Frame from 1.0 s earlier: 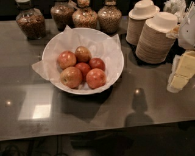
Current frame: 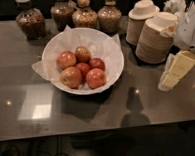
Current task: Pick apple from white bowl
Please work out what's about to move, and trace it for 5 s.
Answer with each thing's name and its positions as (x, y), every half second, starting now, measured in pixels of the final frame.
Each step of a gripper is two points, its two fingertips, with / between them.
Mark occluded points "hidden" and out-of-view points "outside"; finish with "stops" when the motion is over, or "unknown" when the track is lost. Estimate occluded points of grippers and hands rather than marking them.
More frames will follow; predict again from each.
robot gripper: (161, 34)/(162, 89) (146, 30)/(149, 87) (144, 29)/(147, 86) (130, 30)/(135, 85) (118, 31)/(125, 84) (110, 30)/(118, 82) (102, 29)/(111, 80) (94, 31)/(104, 79) (85, 38)/(97, 78) (80, 43)/(95, 80) (75, 48)/(91, 81)

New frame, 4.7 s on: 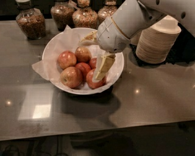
red-yellow apple: (71, 77) (71, 77) (71, 77) (71, 77) (70, 77) (70, 77) (71, 78) (72, 78) (74, 78) (75, 76) (83, 70)
robot gripper: (78, 44)/(95, 81) (73, 50)/(89, 81) (68, 55)/(85, 83) (65, 61)/(83, 87) (64, 65)/(82, 89) (63, 67)/(82, 89) (64, 69)/(80, 87) (65, 71)/(80, 85) (67, 71)/(81, 85) (68, 68)/(83, 85) (76, 60)/(89, 81)

